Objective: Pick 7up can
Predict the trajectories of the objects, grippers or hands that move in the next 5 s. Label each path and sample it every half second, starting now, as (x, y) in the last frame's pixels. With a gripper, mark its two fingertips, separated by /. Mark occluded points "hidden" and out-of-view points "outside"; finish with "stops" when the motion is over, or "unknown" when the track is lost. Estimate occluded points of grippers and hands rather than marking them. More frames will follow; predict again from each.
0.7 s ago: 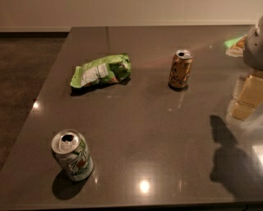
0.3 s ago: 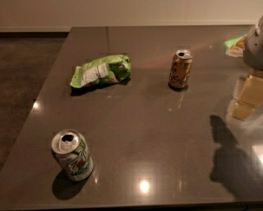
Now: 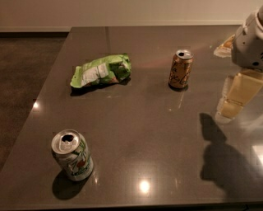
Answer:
green and silver 7up can: (73, 155) (73, 155) (73, 155) (73, 155) (73, 155) (73, 155) (73, 155) (73, 155) (73, 155) (74, 154) (78, 145)
robot gripper: (220, 121)/(215, 53) (194, 126)/(185, 60) (170, 139)/(157, 70) (150, 156)/(135, 82) (129, 170)/(115, 91) (109, 180)/(98, 99) (93, 189)/(85, 105) (80, 195)/(74, 112) (69, 194)/(65, 121) (63, 172)/(65, 127) (66, 160)/(69, 119)

